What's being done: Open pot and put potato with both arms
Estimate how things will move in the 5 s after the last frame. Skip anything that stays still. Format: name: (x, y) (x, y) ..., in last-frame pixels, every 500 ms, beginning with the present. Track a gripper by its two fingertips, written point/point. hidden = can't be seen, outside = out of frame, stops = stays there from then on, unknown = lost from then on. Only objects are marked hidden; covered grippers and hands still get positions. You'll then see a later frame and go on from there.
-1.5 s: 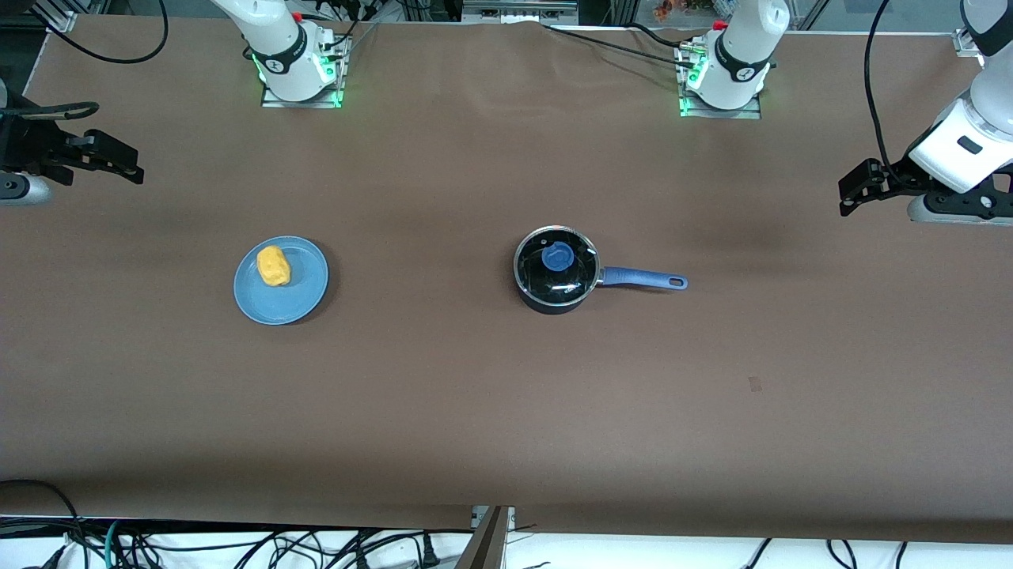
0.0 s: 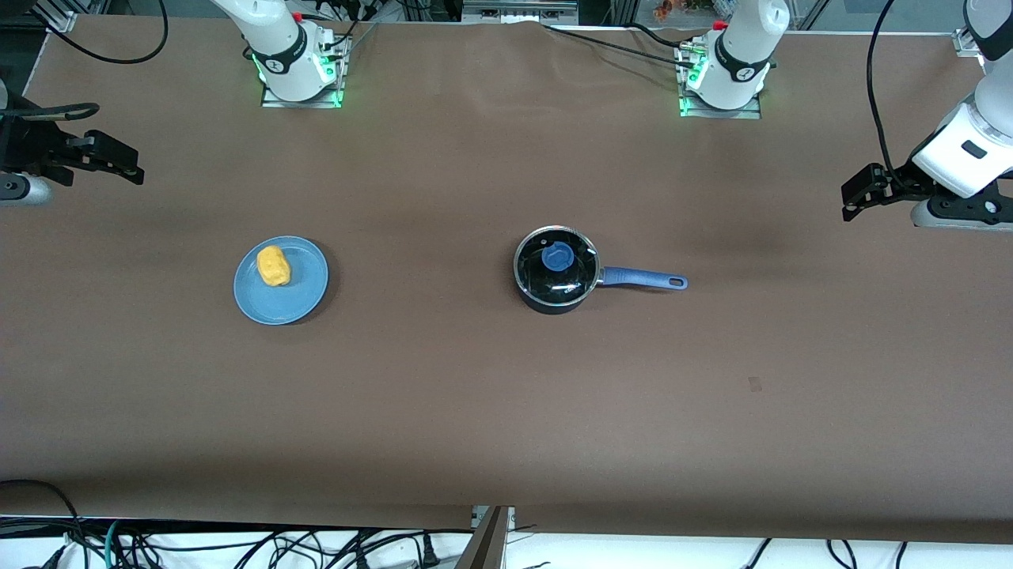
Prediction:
robot's left gripper: (846, 216)/(911, 220) (846, 216)/(911, 220) (846, 216)/(911, 220) (845, 216)/(909, 219) (839, 217)/(902, 221) (831, 220)/(893, 222) (761, 227)/(819, 222) (659, 242)/(710, 229) (558, 262)/(599, 243) (541, 282)/(580, 262) (540, 283)/(579, 263)
robot's right gripper: (75, 181)/(140, 179) (75, 181)/(140, 179) (75, 181)/(140, 179) (75, 181)/(140, 179) (75, 181)/(140, 179) (75, 181)/(140, 179) (90, 191)/(152, 189) (130, 222)/(188, 218) (195, 275)/(247, 268) (233, 304)/(279, 297) (249, 304)/(292, 296)

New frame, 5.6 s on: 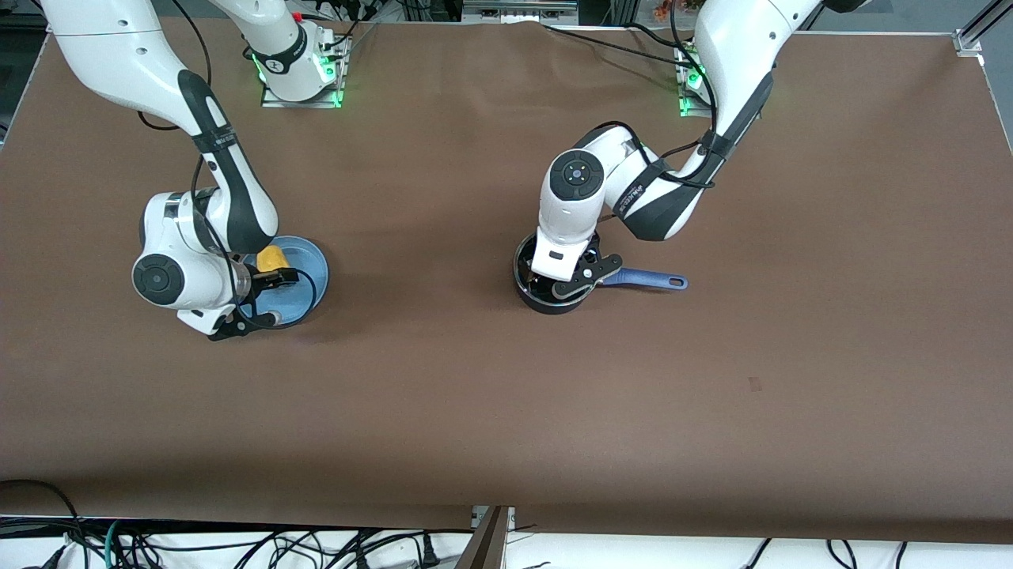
yellow potato: (274, 266) (274, 266) (274, 266) (274, 267) (279, 277) (333, 284) (425, 268) (505, 264) (540, 271) (548, 278) (548, 281)
glass lid with blue knob: (557, 266) (557, 266) (558, 267) (575, 272) (637, 270) (724, 247) (773, 248) (767, 268) (760, 291) (759, 312) (758, 319)
robot's left gripper: (535, 278)/(574, 259) (547, 274)/(566, 265) (550, 274)/(565, 267) (566, 285)/(583, 279) (630, 281)/(649, 276) (721, 255)/(741, 253) (774, 259)/(793, 259) (761, 275)/(779, 275) (755, 306)/(772, 307) (754, 321)/(777, 323) (751, 328)/(794, 331)
robot's right gripper: (249, 291)/(289, 280) (248, 282)/(287, 271) (250, 275)/(288, 264) (258, 272)/(283, 265) (258, 283)/(283, 276) (318, 288)/(345, 286) (407, 266)/(435, 270) (498, 261)/(525, 268) (534, 259)/(559, 264) (540, 256)/(569, 262) (511, 261)/(554, 267)

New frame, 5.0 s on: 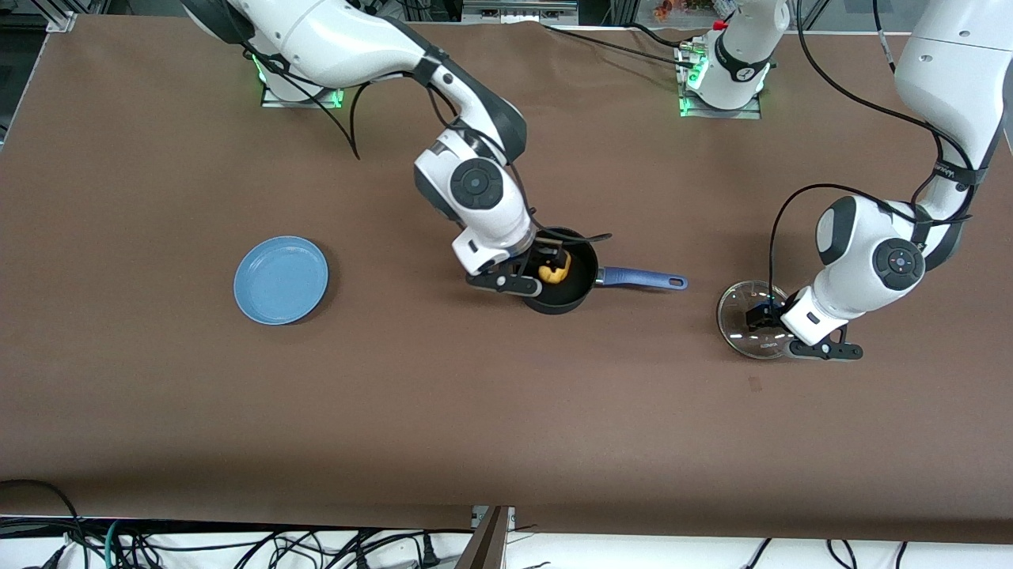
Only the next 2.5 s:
robot's left gripper: (751, 328)/(794, 331) (773, 327)/(820, 330) (797, 264)/(857, 267) (811, 229)/(878, 231) (823, 209)/(891, 210) (827, 203)/(891, 207)
robot's right gripper: (511, 261)/(554, 267) (415, 292)/(463, 291) (285, 290)/(340, 285) (157, 262)/(220, 255) (103, 196)/(169, 196) (110, 189)/(171, 189)

